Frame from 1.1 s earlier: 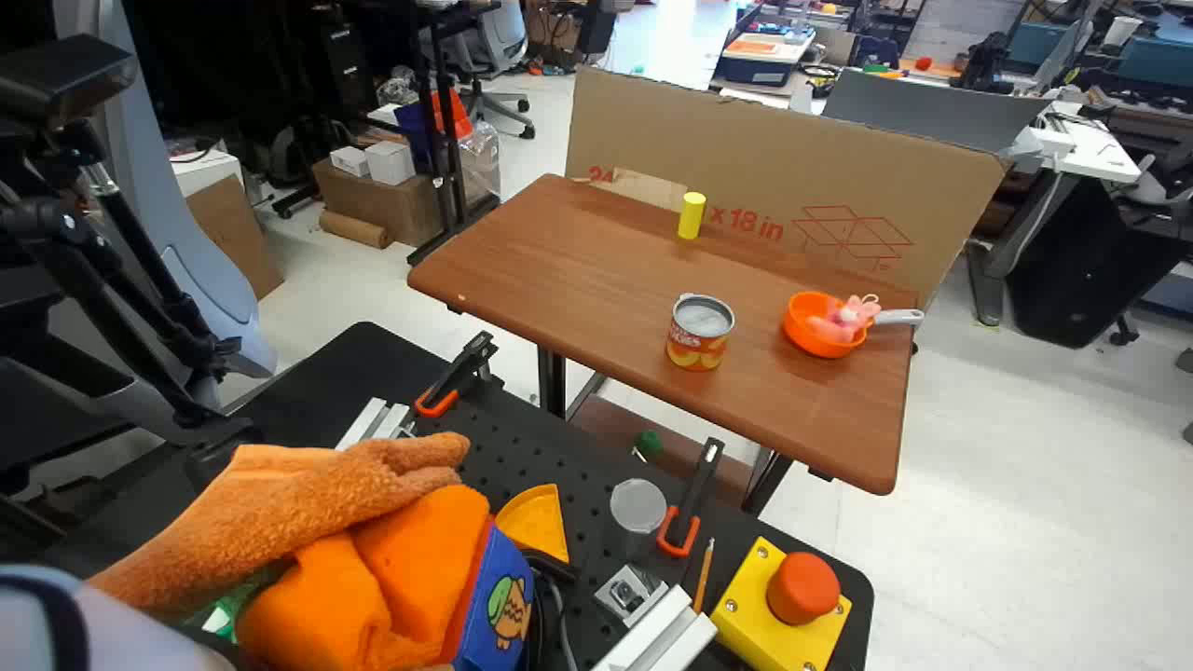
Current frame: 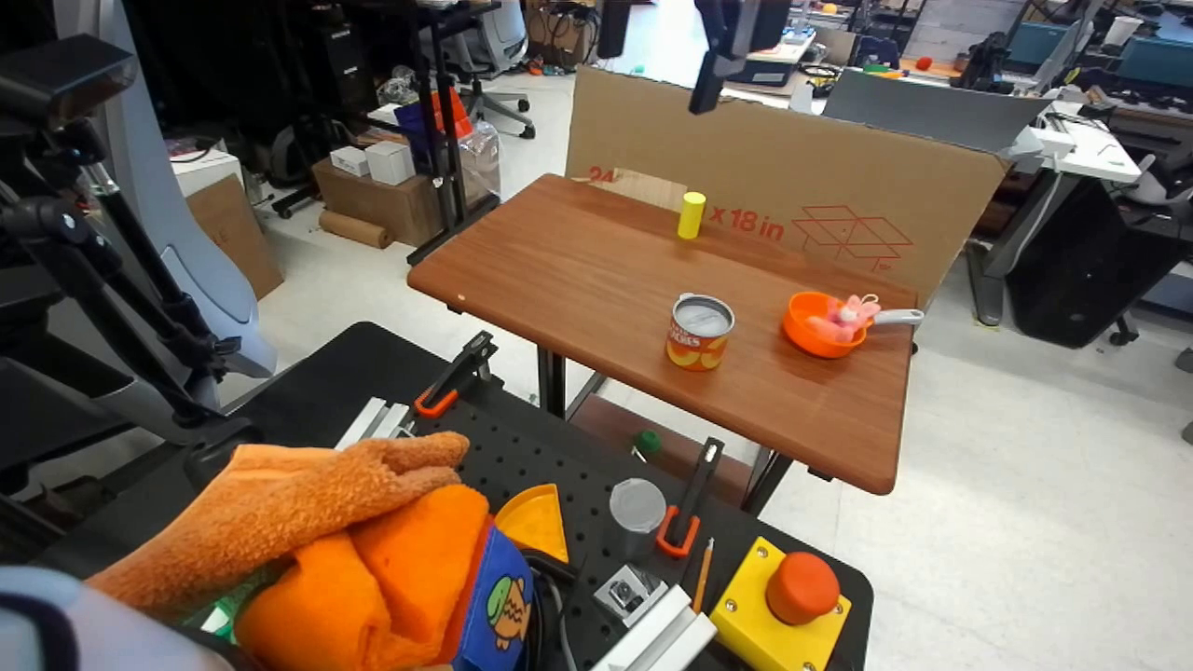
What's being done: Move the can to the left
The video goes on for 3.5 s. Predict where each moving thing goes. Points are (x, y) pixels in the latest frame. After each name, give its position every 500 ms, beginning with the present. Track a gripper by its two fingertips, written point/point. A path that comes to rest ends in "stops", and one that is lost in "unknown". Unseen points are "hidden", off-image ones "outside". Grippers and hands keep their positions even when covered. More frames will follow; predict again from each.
orange-labelled tin can: (699, 332) (699, 332) (699, 332) (699, 332) (684, 325) (633, 298) (581, 265) (570, 259)
gripper: (703, 111)/(618, 63) (889, 259)/(787, 220) (1022, 380)/(900, 348) (974, 432)/(873, 407) (874, 428)/(792, 413) (767, 387)/(700, 381) (679, 338)/(624, 339) (705, 338)/(639, 339)

